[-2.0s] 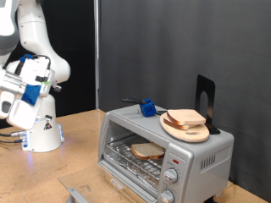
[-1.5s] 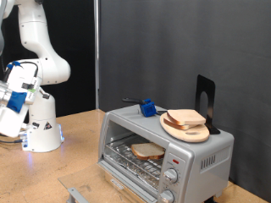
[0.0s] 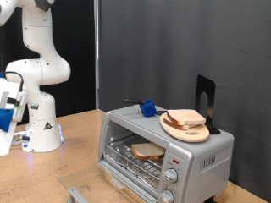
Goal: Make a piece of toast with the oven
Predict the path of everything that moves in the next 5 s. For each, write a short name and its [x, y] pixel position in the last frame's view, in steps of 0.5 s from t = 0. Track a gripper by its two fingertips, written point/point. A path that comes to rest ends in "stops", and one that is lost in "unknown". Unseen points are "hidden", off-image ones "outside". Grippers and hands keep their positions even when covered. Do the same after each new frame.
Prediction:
glass toaster oven door: [103, 192] [103, 192] [103, 192] [103, 192] [103, 191] [104, 189] [107, 178] [116, 164] [130, 155] [133, 153] [133, 153]
gripper: [30, 136]/[37, 110] [29, 158]/[39, 132] [35, 176]/[47, 150] [37, 189]/[51, 165] [54, 192]/[66, 169] [72, 178]/[79, 155] [74, 160]/[79, 135] [86, 143]/[89, 118] [96, 130]/[99, 107] [90, 128]/[94, 105] [73, 132]/[79, 108]

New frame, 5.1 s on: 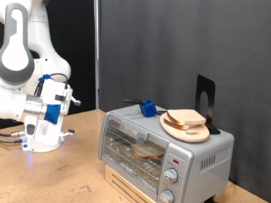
gripper: [74, 130]/[80, 107] [75, 137]/[82, 112] [80, 139]/[86, 113] [87, 151]/[94, 124] [96, 152]/[100, 124] [113, 170]/[119, 142] [120, 169]/[124, 140] [131, 185]/[135, 155] [135, 193]/[138, 164] outside/[146, 182] outside/[150, 186]

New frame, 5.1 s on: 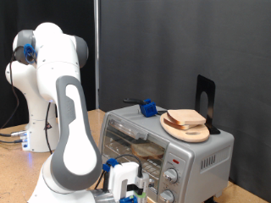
gripper: outside/[151, 186] outside/[154, 192] outside/[161, 189] outside/[169, 187] outside/[169, 186] outside/[168, 187] outside/[168, 186] outside/[167, 187] outside/[165, 194] outside/[166, 192] outside/[167, 192]

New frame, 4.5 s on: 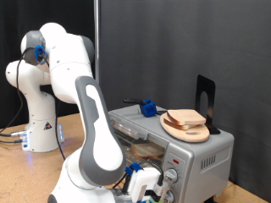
gripper: outside/[166, 192] outside/[167, 192] outside/[162, 197] outside/[167, 192] outside/[166, 189] outside/[164, 193] stops

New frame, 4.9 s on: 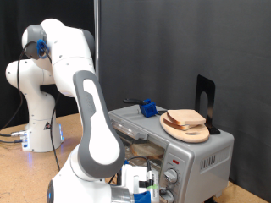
gripper: outside/[164, 195] outside/[164, 195] outside/[156, 201] outside outside/[151, 193] outside/[159, 192] outside/[162, 195] stops

